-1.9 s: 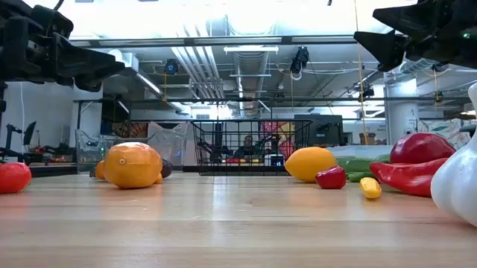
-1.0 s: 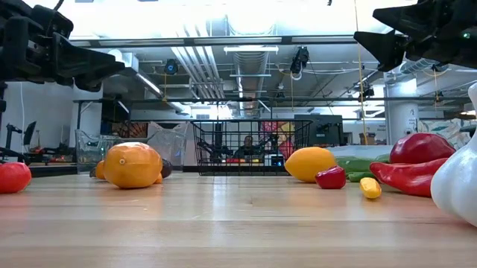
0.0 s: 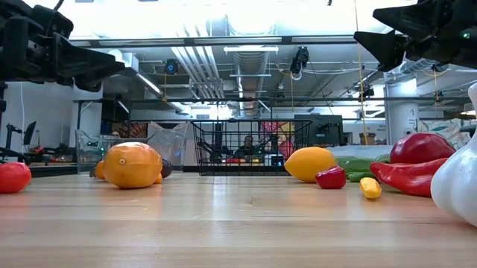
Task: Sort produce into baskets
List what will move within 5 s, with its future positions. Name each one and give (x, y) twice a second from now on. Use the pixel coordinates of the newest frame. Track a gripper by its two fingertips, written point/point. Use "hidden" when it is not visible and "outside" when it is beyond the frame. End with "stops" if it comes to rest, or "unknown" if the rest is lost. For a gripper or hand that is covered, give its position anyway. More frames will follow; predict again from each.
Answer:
robot's left gripper: (122, 67)/(114, 62) (122, 67)/(114, 62) (122, 67)/(114, 62) (122, 48)/(114, 35) (109, 3)/outside (110, 5)/outside (135, 10)/outside (146, 30)/(140, 20) (153, 51)/(148, 42) (164, 54)/(157, 40) (165, 54)/(159, 41)
robot's right gripper: (371, 17)/(353, 37) (371, 17)/(353, 37) (371, 17)/(353, 37) (385, 3)/(358, 35) outside/(341, 23) (337, 3)/(322, 36) (348, 39)/(333, 59) (334, 64)/(321, 79) (320, 100)/(314, 110) (318, 143)/(315, 144) (318, 165)/(315, 161)

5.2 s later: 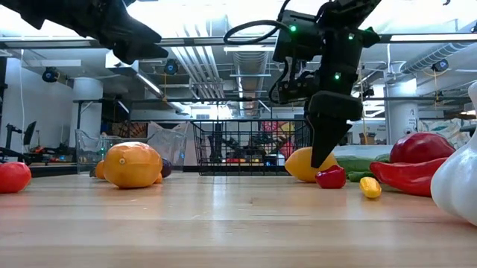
yellow lemon: (311, 165) (311, 164) (297, 151) (261, 115) (219, 70) (256, 75) (257, 88) (257, 113) (264, 129) (257, 145) (256, 153)
robot's left gripper: (167, 54)/(161, 41) (171, 60)/(165, 48) (172, 60)/(166, 48) (175, 51)/(170, 38) (174, 53)/(173, 37) (161, 40)/(160, 21) (169, 37)/(168, 19) (169, 37)/(168, 20) (168, 39)/(168, 23) stops
robot's right gripper: (316, 168)/(312, 163) (315, 166)/(312, 164) (304, 153)/(302, 152) (253, 114)/(254, 116) (216, 66)/(223, 68) (252, 73)/(260, 76) (245, 87)/(253, 90) (266, 115)/(270, 115) (260, 135)/(261, 136) (255, 146)/(257, 146) (256, 148)/(259, 148)

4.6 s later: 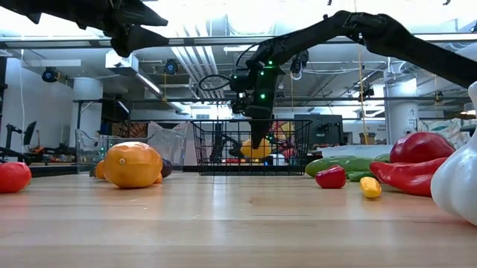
yellow lemon: (256, 148) (256, 154) (256, 159) stops
dark purple eggplant: (139, 168) (139, 168) (139, 168) (139, 168) (139, 168) (139, 168) (139, 168) (139, 168) (139, 167) (144, 158) (147, 132)
robot's left gripper: (168, 41)/(167, 25) (168, 41)/(167, 25) (165, 51)/(164, 36) (162, 72)/(155, 57) (157, 123)/(151, 125) (165, 140)/(161, 148) (162, 158)/(157, 170) (161, 160)/(158, 170) (161, 161)/(158, 169) (162, 159)/(159, 166) (170, 116)/(168, 117)
robot's right gripper: (256, 148)/(258, 148) (256, 148)/(259, 148) (252, 123)/(257, 125) (243, 59)/(243, 67) (259, 36)/(258, 49) stops

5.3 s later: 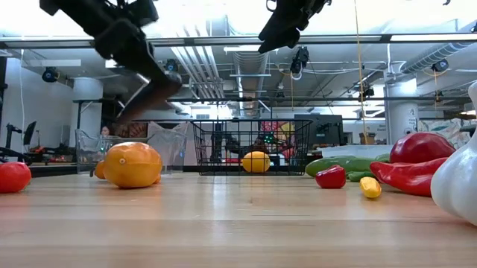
dark purple eggplant: (148, 100) (153, 70) (147, 98) (137, 122) hidden hidden hidden hidden hidden hidden hidden
robot's left gripper: (170, 79)/(168, 79) (169, 49)/(170, 52) (167, 76)/(168, 78) (155, 117)/(157, 120) (152, 131)/(150, 134) (157, 141)/(154, 143) (155, 151)/(152, 153) (154, 153)/(152, 156) (155, 147)/(155, 150) (165, 106)/(170, 106) (156, 75)/(157, 67)
robot's right gripper: (260, 39)/(259, 51) (260, 39)/(259, 51) (259, 38)/(258, 50) (259, 38)/(258, 50) (259, 38)/(258, 50) (259, 38)/(258, 50) (259, 38)/(258, 50) (259, 38)/(258, 50) (259, 37)/(258, 51) (257, 36)/(257, 50) (254, 24)/(256, 43)

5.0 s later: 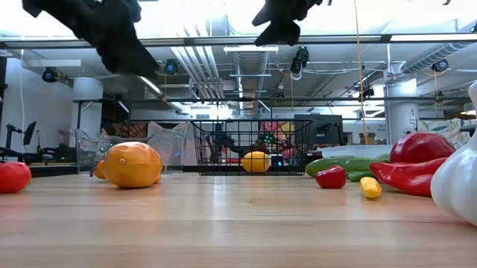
small red pepper: (331, 178) (331, 178) (331, 178) (331, 178) (331, 178) (331, 178) (331, 178) (331, 178) (330, 177) (317, 164) (284, 118)
robot's left gripper: (156, 75)/(157, 67) (157, 42)/(150, 26) (158, 33)/(150, 18) (161, 31)/(154, 23) (160, 27)/(149, 20) (156, 23)/(144, 13) (157, 29)/(146, 18) (160, 29)/(150, 16) (161, 35)/(152, 20) (165, 48)/(157, 33) (164, 57)/(157, 43)
robot's right gripper: (254, 24)/(256, 43) (270, 8)/(273, 36) (310, 28)/(321, 53) (352, 46)/(370, 65) (369, 88)/(364, 102) (338, 132)/(324, 134) (332, 150)/(315, 147) (345, 172)/(327, 166) (345, 183)/(333, 179) (326, 167)/(320, 166) (285, 115)/(283, 116)

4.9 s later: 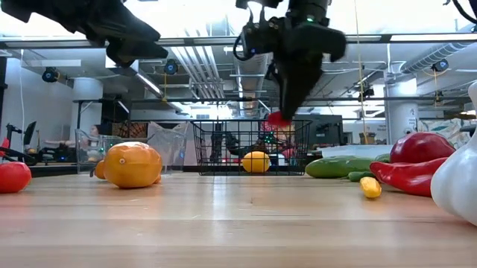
small red pepper: (279, 119) (301, 115) (303, 109) (302, 99) (319, 107) (344, 130) hidden hidden hidden hidden hidden
robot's left gripper: (165, 53)/(158, 39) (162, 61)/(155, 47) (155, 71)/(149, 58) (156, 71)/(150, 58) (169, 59)/(167, 46) (184, 57)/(182, 47) (182, 57)/(180, 47) (183, 59)/(180, 49) (173, 75)/(171, 66) (171, 68)/(169, 59) (171, 69)/(168, 61)
robot's right gripper: (286, 119)/(284, 120) (306, 116)/(307, 116) (302, 111)/(305, 113) (302, 98)/(304, 101) (326, 90)/(328, 92) (347, 132)/(350, 132) (353, 153)/(357, 153) (348, 154)/(356, 154) (324, 107)/(330, 109) (307, 104)/(307, 104) (281, 127)/(281, 127)

